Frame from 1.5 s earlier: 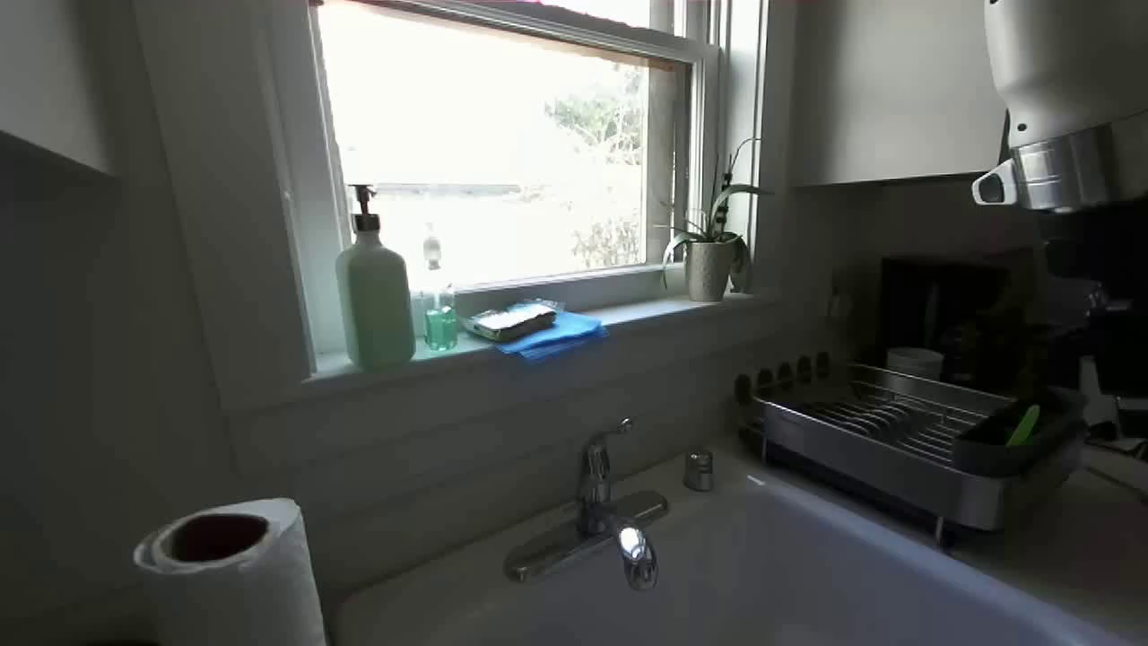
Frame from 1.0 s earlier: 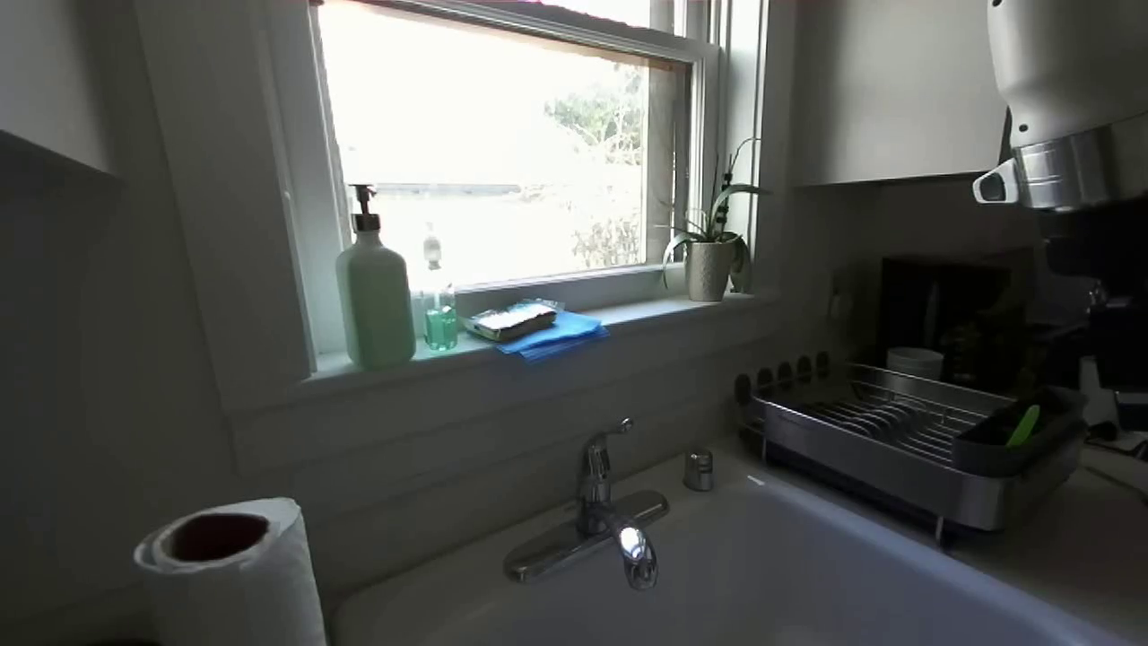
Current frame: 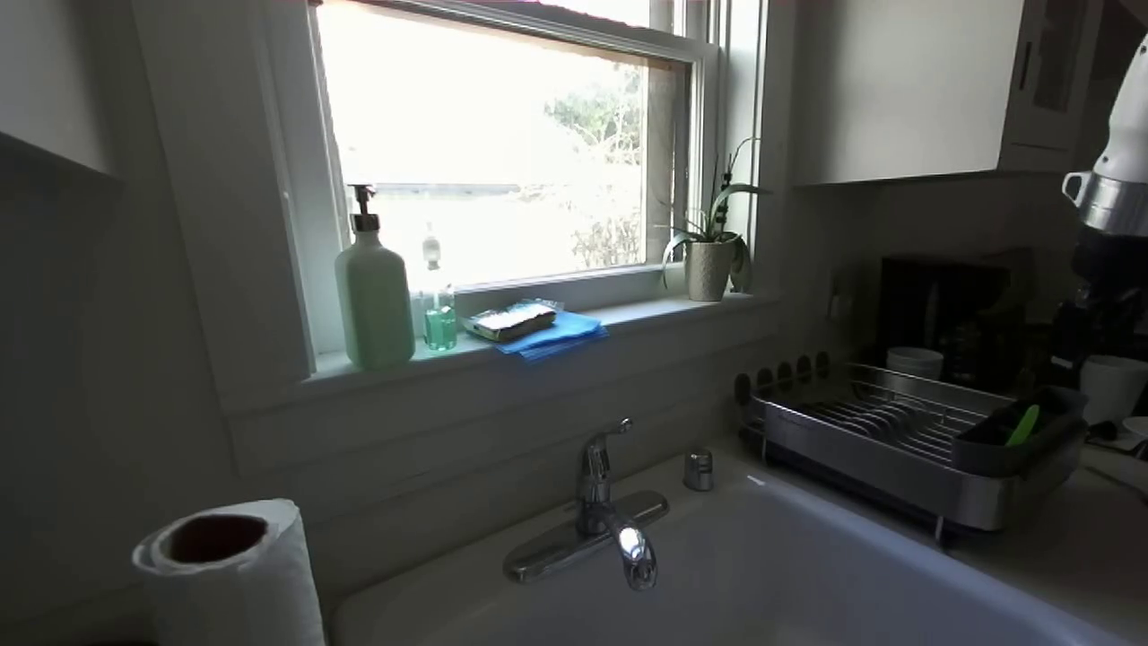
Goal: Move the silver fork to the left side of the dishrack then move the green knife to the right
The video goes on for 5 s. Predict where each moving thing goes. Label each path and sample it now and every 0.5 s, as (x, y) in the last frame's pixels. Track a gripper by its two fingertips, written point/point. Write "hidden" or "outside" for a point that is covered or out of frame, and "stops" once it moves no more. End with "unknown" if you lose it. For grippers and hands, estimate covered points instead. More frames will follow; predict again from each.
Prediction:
silver fork: hidden hidden hidden hidden hidden hidden (1049, 398) (1070, 368) (1073, 323) (1039, 308) (1010, 328)
robot gripper: (1051, 384)/(1071, 379) (1039, 383)/(1067, 382) (1027, 383)/(1063, 385) (1005, 381)/(1043, 388) (1007, 381)/(1033, 387) (1022, 381)/(1031, 385) (1037, 359)/(1046, 363) (1054, 318)/(1063, 322) (1061, 278)/(1071, 281) (1041, 260)/(1054, 264) (1011, 273)/(1025, 277)

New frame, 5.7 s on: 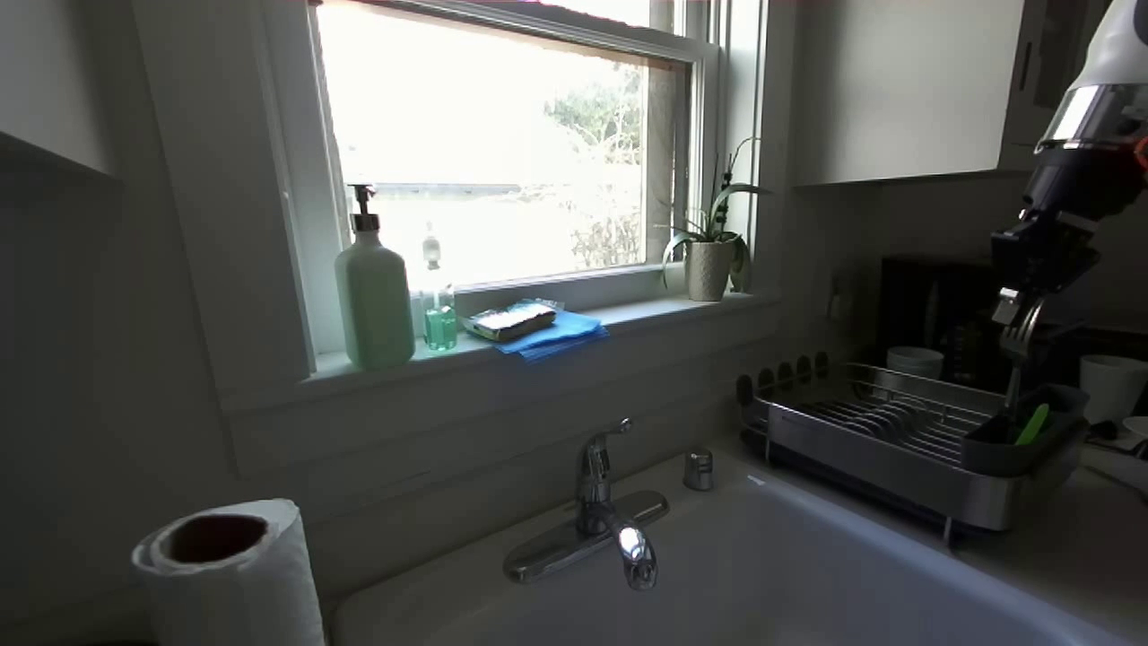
silver fork: (1017, 364) (1009, 391) (1003, 413) (1003, 418) stops
green knife: (1021, 443) (1021, 443) (1021, 443) (1021, 443) (1021, 443) (1020, 444) (1019, 445) (1021, 443) (1022, 437) (1030, 425) (1050, 401)
robot gripper: (1006, 319)/(1021, 323) (995, 353)/(1012, 357) (981, 373)/(1021, 377) (988, 375)/(1033, 378) (995, 377)/(1045, 380) (1005, 388)/(1058, 388) (1022, 415)/(1074, 411) (1016, 409)/(1059, 414) (1029, 406)/(1046, 409) (1040, 391)/(1053, 395) (1064, 359)/(1078, 362)

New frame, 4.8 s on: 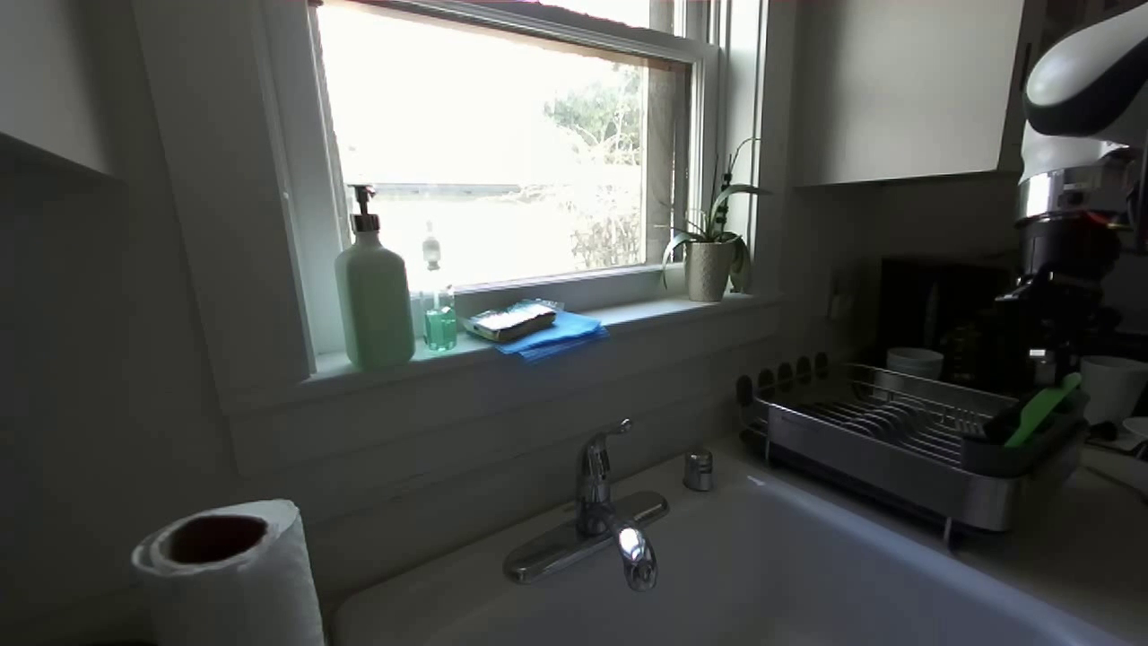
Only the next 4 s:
green knife: (1037, 416) (1069, 378) (1096, 337) (1121, 344) (1106, 354) hidden hidden hidden hidden
robot gripper: (1048, 380)/(1060, 384) (1089, 327)/(1104, 331) (1126, 282)/(1141, 285) (1145, 292)/(1146, 295) (1127, 304)/(1140, 306) (1099, 315)/(1130, 317) (1068, 326)/(1120, 329) (1050, 292)/(1122, 295) (1076, 232)/(1140, 240)

